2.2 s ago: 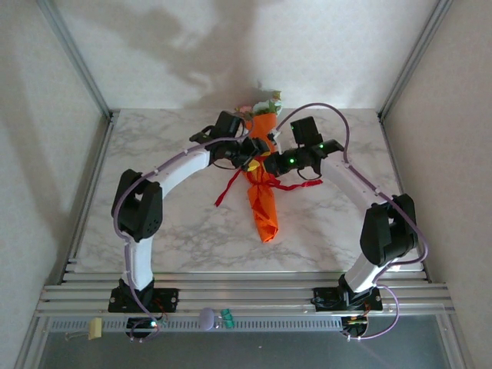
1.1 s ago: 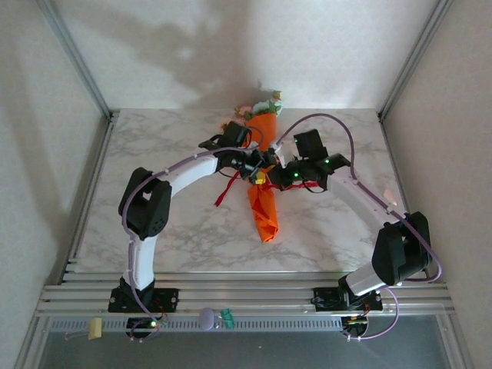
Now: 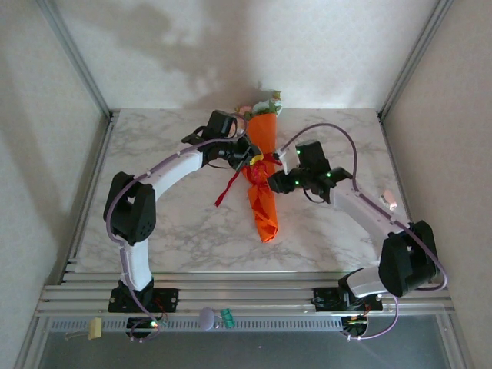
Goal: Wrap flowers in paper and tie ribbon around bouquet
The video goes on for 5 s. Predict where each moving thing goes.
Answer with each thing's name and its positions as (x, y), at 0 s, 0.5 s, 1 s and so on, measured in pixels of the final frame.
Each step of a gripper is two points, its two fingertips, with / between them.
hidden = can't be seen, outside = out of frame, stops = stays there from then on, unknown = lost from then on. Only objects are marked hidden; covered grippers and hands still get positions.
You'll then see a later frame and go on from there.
robot's left gripper: (262, 158)/(262, 158) (261, 156)/(261, 156) (262, 152)/(262, 152) (260, 149)/(260, 149) (243, 166)/(249, 151) (255, 166)/(255, 150) (255, 166)/(255, 155) (254, 169)/(254, 161) (253, 164)/(253, 158) (254, 165)/(253, 149) (256, 165)/(256, 153)
robot's right gripper: (269, 181)/(276, 177) (262, 182)/(275, 173) (249, 179)/(268, 164) (258, 168)/(258, 168) (265, 166)/(266, 166) (265, 165)/(265, 165) (264, 166)/(264, 166) (263, 167)/(263, 167) (262, 167)/(263, 167) (261, 163)/(261, 163) (259, 158)/(259, 158)

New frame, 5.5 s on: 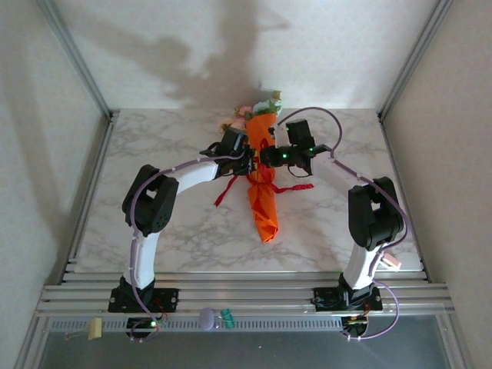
robot's left gripper: (256, 163)/(256, 156) (255, 162)/(255, 162) (259, 162)/(259, 162) (263, 164)/(263, 164) (262, 169)/(262, 169) (259, 174)/(259, 174) (259, 172)/(259, 172) (263, 169)/(263, 169) (263, 171)/(263, 171) stops
robot's right gripper: (260, 157)/(260, 157) (260, 157)/(260, 157) (257, 154)/(257, 154) (260, 156)/(260, 156) (260, 158)/(260, 158) (262, 160)/(262, 160) (268, 160)/(268, 160) (261, 159)/(261, 159) (260, 162)/(263, 163) (257, 163)/(267, 165) (265, 175)/(276, 168)

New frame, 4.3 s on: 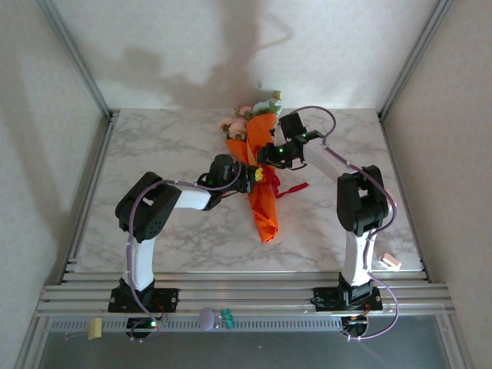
red ribbon: (266, 177) (265, 178) (264, 178) (264, 179) (263, 180) (263, 180) (262, 180) (261, 180) (259, 180) (256, 183) (255, 184)
robot's left gripper: (263, 172)/(263, 172) (262, 173)/(262, 173) (263, 172)/(263, 172) (263, 172)/(263, 172) (261, 173)/(261, 173) (262, 173)/(262, 173) (262, 172)/(262, 172) (256, 181)/(258, 167) (253, 185)/(256, 167) (249, 180)/(254, 158) (256, 172)/(259, 154)
robot's right gripper: (258, 162)/(266, 164) (261, 170)/(272, 168) (263, 177)/(273, 166) (263, 181)/(273, 169) (262, 181)/(272, 168) (262, 181)/(271, 170) (264, 178)/(267, 174) (264, 175)/(264, 175) (265, 176)/(265, 175) (265, 180)/(266, 179) (266, 184)/(266, 184)

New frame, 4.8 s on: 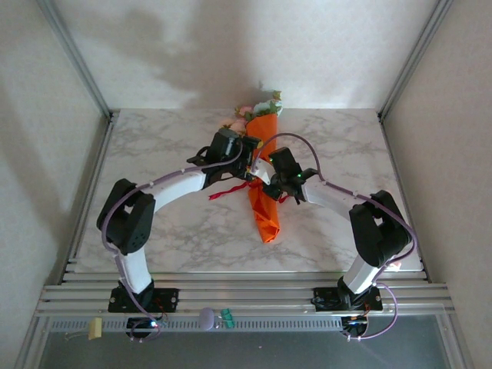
robot's left gripper: (257, 169)/(261, 147) (249, 155)/(251, 146) (257, 163)/(261, 156) (260, 165)/(262, 163) (260, 170)/(260, 170) (263, 179)/(263, 179) (254, 186)/(262, 177) (248, 183)/(259, 170) (247, 165)/(249, 161) (267, 161)/(267, 161) (265, 174)/(265, 174)

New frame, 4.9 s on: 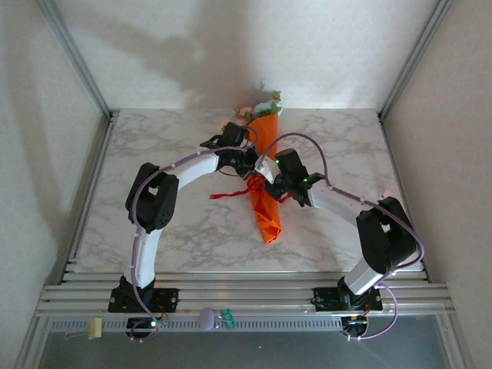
robot's left gripper: (267, 169)/(267, 169) (264, 176)/(264, 176) (262, 175)/(262, 175) (256, 179)/(259, 175) (246, 169)/(248, 167) (260, 179)/(261, 178) (255, 180)/(257, 175) (255, 178)/(257, 173) (253, 182)/(257, 170) (256, 179)/(258, 163) (259, 179)/(260, 169)

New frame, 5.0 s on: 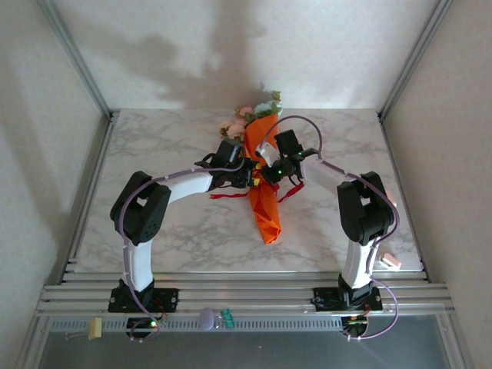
robot's left gripper: (259, 179)/(260, 169) (260, 178)/(261, 173) (259, 179)/(259, 179) (255, 187)/(256, 181) (254, 185)/(255, 179) (257, 183)/(258, 180) (258, 183)/(259, 180) (259, 181)/(260, 178) (260, 180)/(261, 177) stops
robot's right gripper: (263, 175)/(264, 174) (263, 177)/(264, 176) (263, 183)/(263, 183) (264, 188)/(265, 187) (264, 179)/(265, 179) (263, 180)/(263, 180) (264, 177)/(267, 175) (265, 177)/(270, 174) stops

